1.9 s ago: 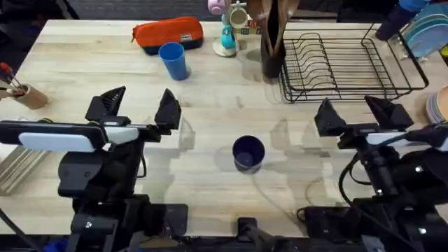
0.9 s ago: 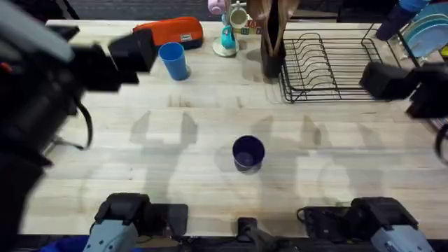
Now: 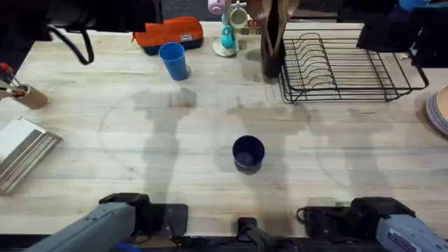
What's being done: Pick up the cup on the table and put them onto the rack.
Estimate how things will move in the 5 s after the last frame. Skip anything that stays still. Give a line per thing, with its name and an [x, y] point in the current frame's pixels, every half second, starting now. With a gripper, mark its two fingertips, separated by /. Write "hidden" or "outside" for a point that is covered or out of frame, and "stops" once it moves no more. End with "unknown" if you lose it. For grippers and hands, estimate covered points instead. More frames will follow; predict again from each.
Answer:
light blue cup: [174, 60] [174, 60] [174, 60] [174, 60] [173, 60] [167, 59] [178, 47] [223, 20] [270, 24] [307, 37] [308, 60]
robot's left gripper: [98, 12]/[146, 13] [116, 26]/[154, 27] [128, 43]/[162, 44] [135, 48]/[166, 49] [140, 53]/[169, 54] [155, 53]/[156, 53] [167, 35]/[167, 35] outside [269, 4]/[269, 4] [302, 24]/[302, 24] [306, 52]/[306, 52]

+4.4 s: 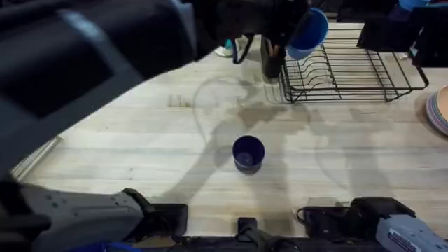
light blue cup: [307, 33] [307, 56] [307, 70] [306, 72] [304, 71] [311, 74] [306, 74] stops
robot's left gripper: [299, 17]/[299, 17] [308, 48]/[308, 48] [302, 60]/[302, 61] [298, 65]/[298, 65] [298, 61]/[298, 61] [305, 64]/[305, 64] [299, 69]/[299, 69] [294, 68]/[297, 70] [290, 66]/[303, 72] [290, 65]/[304, 72] [291, 61]/[303, 66]
robot's right gripper: [367, 30]/[418, 32] [367, 30]/[418, 32] [364, 40]/[413, 41] [375, 61]/[429, 61] [376, 61]/[430, 60] stops

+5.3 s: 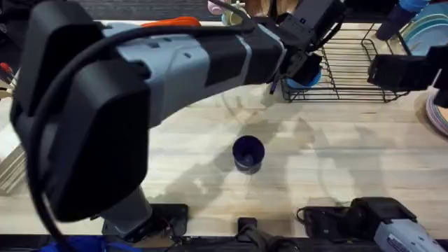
robot's left gripper: [293, 62]/[305, 68] [297, 20]/[321, 31] outside outside/[249, 14] [169, 15]/[223, 42] [118, 3]/[174, 23] [95, 9]/[153, 26] [95, 16]/[153, 33] stops
robot's right gripper: [376, 60]/[432, 57] [376, 60]/[432, 57] [376, 60]/[432, 57] [376, 60]/[432, 57] [369, 61]/[421, 57] [313, 96]/[347, 76] [268, 134]/[289, 103] [264, 142]/[284, 116] [255, 141]/[275, 118] [250, 145]/[268, 123] [249, 144]/[267, 124]

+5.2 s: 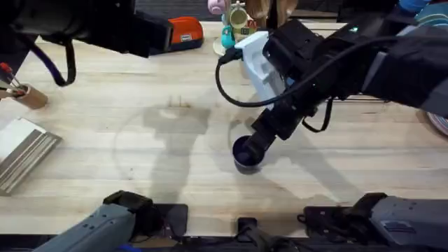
dark navy cup: [249, 154] [251, 152] [256, 150] [275, 128] [304, 92] [333, 57] [333, 58] [329, 59] [326, 60] [319, 66] [314, 71]
robot's right gripper: [249, 147]/[266, 126] [251, 147]/[265, 131] [259, 140]/[259, 140] [273, 98]/[274, 98] [329, 64]/[329, 64] [348, 52]/[348, 52] [348, 53]/[349, 53] [345, 52]/[345, 52] [340, 53]/[340, 53] [331, 60]/[332, 60] [328, 62]/[331, 61]

